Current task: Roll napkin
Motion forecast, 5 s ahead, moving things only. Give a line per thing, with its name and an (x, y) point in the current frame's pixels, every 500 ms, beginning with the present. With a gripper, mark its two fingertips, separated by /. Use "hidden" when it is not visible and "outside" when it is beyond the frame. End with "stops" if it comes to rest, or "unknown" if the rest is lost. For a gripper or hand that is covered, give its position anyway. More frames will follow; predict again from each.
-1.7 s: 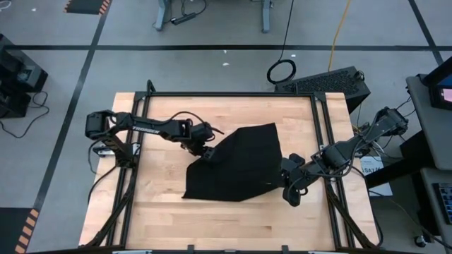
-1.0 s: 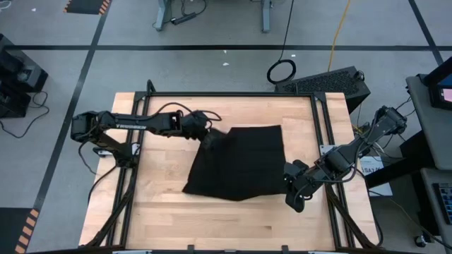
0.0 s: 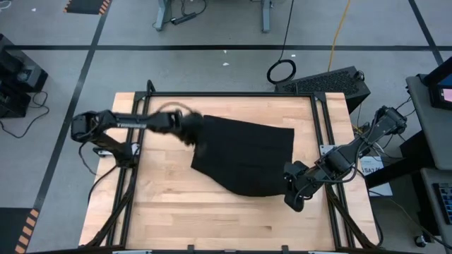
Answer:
black cloth napkin: (245, 155) (245, 155) (245, 156) (242, 158) (235, 166) (233, 173) (235, 176) stops
robot's left gripper: (201, 145)/(206, 152) (193, 158)/(199, 162) (197, 159)/(202, 161) (193, 171)/(193, 171) (179, 188)/(179, 188) (181, 195)/(181, 195) (188, 199)/(188, 199) (184, 201)/(188, 208) (178, 196)/(183, 200) (179, 199)/(187, 202) (187, 203)/(194, 205)
robot's right gripper: (281, 192)/(281, 192) (281, 192)/(281, 192) (275, 195)/(275, 195) (274, 196)/(274, 196) (269, 211)/(269, 211) (280, 220)/(280, 220) (284, 212)/(284, 212) stops

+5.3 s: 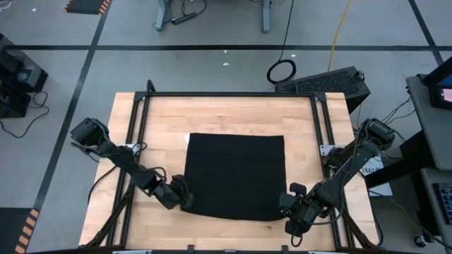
black cloth napkin: (235, 176) (236, 182) (238, 189) (238, 186) (237, 183) (233, 178) (231, 175) (232, 174) stops
robot's left gripper: (191, 202)/(194, 203) (195, 211)/(195, 211) (195, 208)/(195, 208) (194, 183)/(195, 183) (193, 180)/(193, 180) (187, 162)/(187, 162) (189, 151)/(189, 151) (194, 163)/(194, 163) (191, 163)/(191, 163) (191, 155)/(191, 155) (194, 152)/(194, 152)
robot's right gripper: (284, 213)/(284, 213) (291, 236)/(291, 236) (293, 224)/(293, 224) (290, 199)/(290, 199) (289, 195)/(289, 195) (286, 176)/(286, 176) (287, 166)/(287, 166) (288, 179)/(288, 179) (294, 188)/(294, 188) (293, 171)/(293, 171) (293, 166)/(293, 166)

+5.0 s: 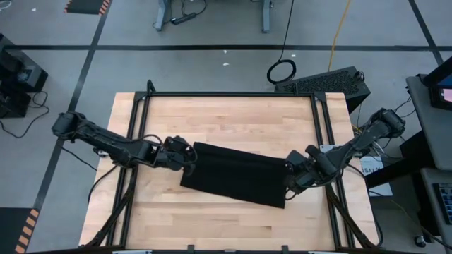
black cloth napkin: (235, 175) (234, 174) (234, 174) (234, 174) (234, 174) (234, 174) (235, 175) (238, 176) (240, 177) stops
robot's left gripper: (194, 152)/(194, 152) (198, 148)/(198, 148) (200, 150)/(200, 150) (201, 152)/(201, 153) (201, 152)/(201, 153) (201, 152)/(201, 153) (202, 154)/(202, 154) (202, 151)/(202, 151) (202, 148)/(202, 148) (203, 144)/(205, 146) (196, 141)/(199, 143)
robot's right gripper: (293, 166)/(293, 166) (293, 162)/(296, 158) (277, 164)/(284, 164) (275, 153)/(282, 150) (276, 158)/(281, 155) (278, 160)/(279, 160) (283, 159)/(283, 159) (289, 164)/(289, 164) (292, 168)/(292, 168) (294, 167)/(294, 167) (296, 167)/(296, 167)

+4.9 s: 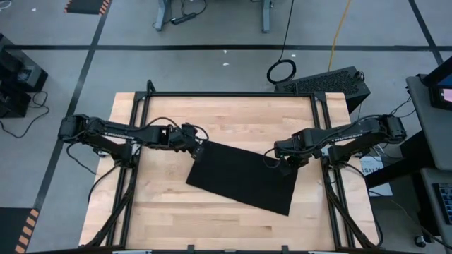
black cloth napkin: (244, 178) (244, 178) (245, 178) (245, 178) (244, 178) (236, 167) (230, 162) stops
robot's left gripper: (198, 142)/(201, 144) (197, 144)/(200, 146) (197, 142)/(199, 144) (204, 147)/(206, 150) (205, 159)/(205, 162) (198, 142)/(199, 146) (198, 150)/(199, 154) (188, 163)/(187, 170) (187, 164)/(187, 172) (189, 163)/(191, 171) (183, 152)/(184, 160)
robot's right gripper: (295, 167)/(295, 167) (296, 169)/(300, 167) (294, 170)/(301, 168) (292, 170)/(299, 168) (289, 171)/(294, 170) (279, 169)/(287, 166) (259, 178)/(264, 172) (260, 192)/(263, 183) (262, 208)/(264, 196) (264, 213)/(267, 200) (262, 210)/(265, 197)

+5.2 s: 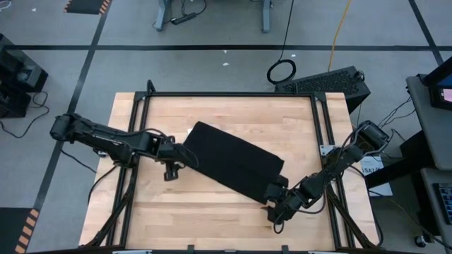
black cloth napkin: (230, 162) (230, 162) (232, 164) (235, 167) (235, 168) (235, 170) (231, 172) (228, 174) (227, 176) (227, 178) (230, 182)
robot's left gripper: (180, 158)/(181, 166) (177, 154)/(178, 163) (177, 156)/(178, 164) (182, 161)/(180, 170) (182, 160)/(179, 169) (183, 168)/(183, 169) (180, 175)/(180, 176) (178, 180)/(178, 180) (177, 184)/(177, 184) (178, 188)/(178, 188) (178, 198)/(178, 198)
robot's right gripper: (262, 207)/(265, 194) (259, 206)/(262, 193) (262, 204)/(264, 198) (264, 206)/(264, 206) (265, 207)/(265, 207) (266, 209)/(266, 208) (275, 211)/(275, 200) (271, 218)/(272, 205) (270, 214)/(270, 207) (272, 209)/(272, 204) (279, 214)/(279, 214)

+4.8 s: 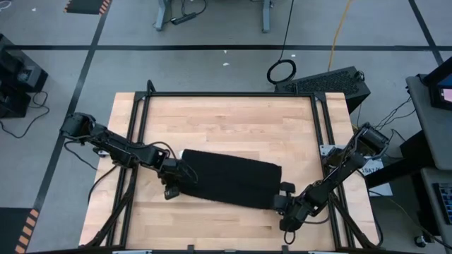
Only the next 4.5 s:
black cloth napkin: (229, 179) (231, 188) (233, 195) (235, 195) (236, 201) (239, 203) (242, 204) (244, 205) (247, 205) (249, 205)
robot's left gripper: (177, 192)/(177, 193) (179, 205)/(179, 205) (183, 198)/(183, 198) (181, 200)/(181, 200) (185, 201)/(185, 201) (191, 193)/(191, 193) (188, 196)/(188, 196) (190, 197)/(190, 197) (198, 185)/(198, 186) (200, 183)/(200, 183)
robot's right gripper: (276, 210)/(276, 210) (283, 219)/(283, 219) (288, 212)/(288, 212) (291, 216)/(291, 216) (290, 216)/(290, 216) (290, 216)/(290, 216) (295, 231)/(295, 231) (297, 234)/(297, 234) (297, 239)/(297, 239) (298, 235)/(298, 235)

